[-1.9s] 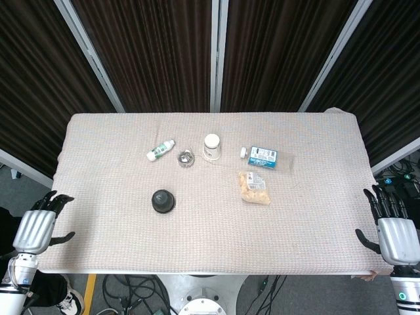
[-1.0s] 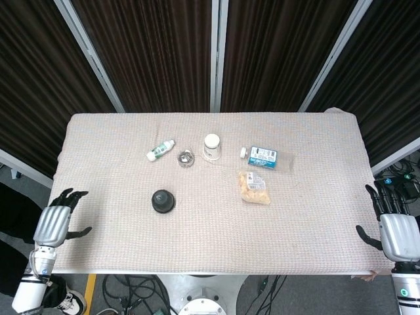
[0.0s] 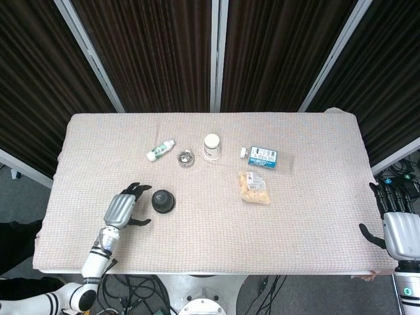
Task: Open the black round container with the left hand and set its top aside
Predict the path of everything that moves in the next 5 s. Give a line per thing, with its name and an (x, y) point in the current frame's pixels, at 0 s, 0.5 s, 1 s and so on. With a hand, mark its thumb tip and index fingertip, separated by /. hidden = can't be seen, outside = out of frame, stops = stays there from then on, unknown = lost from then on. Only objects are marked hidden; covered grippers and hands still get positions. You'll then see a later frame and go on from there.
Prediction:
black domed container top: (163, 200) (163, 200) (163, 200) (163, 200) (163, 200) (162, 198) (159, 164) (156, 182) (157, 150) (164, 181) (170, 194)
black round container base: (164, 203) (164, 203) (164, 203) (164, 203) (164, 203) (163, 199) (161, 166) (157, 184) (159, 152) (165, 182) (171, 196)
left robot hand: (151, 220)/(151, 187) (161, 218)/(163, 186) (166, 217)/(169, 185) (167, 217)/(169, 184) (168, 215)/(169, 184) (168, 211)/(167, 184) (165, 180)/(164, 148) (159, 198)/(161, 168) (165, 167)/(162, 136) (167, 196)/(169, 167) (171, 209)/(177, 181)
right robot hand: (360, 224)/(370, 184) (364, 225)/(373, 185) (366, 226)/(376, 185) (367, 227)/(377, 186) (367, 228)/(377, 186) (368, 228)/(378, 186) (369, 228)/(379, 186) (366, 228)/(375, 188) stops

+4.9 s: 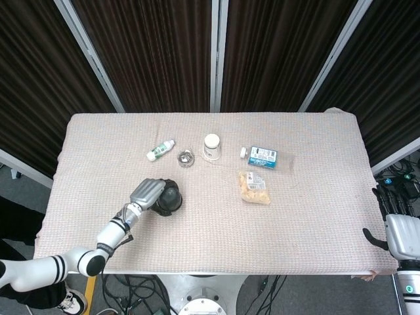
black domed container top: (170, 198) (170, 184) (176, 181) (178, 181) (186, 193) (207, 222) (157, 174) (169, 201) (168, 206) stops
black round container base: (171, 199) (172, 185) (177, 182) (179, 183) (187, 194) (209, 224) (159, 176) (170, 203) (169, 209) stops
left robot hand: (171, 213)/(177, 184) (172, 199)/(177, 170) (177, 196)/(182, 167) (180, 196)/(184, 166) (187, 209)/(193, 178) (208, 241)/(217, 207) (162, 190)/(162, 160) (173, 217)/(175, 189) (171, 221)/(175, 194) (171, 224)/(177, 191) (171, 223)/(177, 188)

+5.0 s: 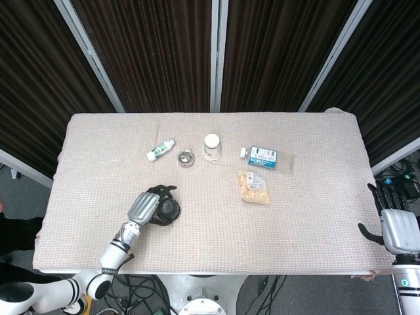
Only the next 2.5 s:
black domed container top: (169, 209) (169, 206) (154, 194) (143, 185) stops
left robot hand: (171, 222)/(177, 188) (172, 219)/(177, 184) (154, 207)/(161, 172) (139, 196)/(146, 161) (127, 198)/(127, 164) (92, 224)/(91, 191)

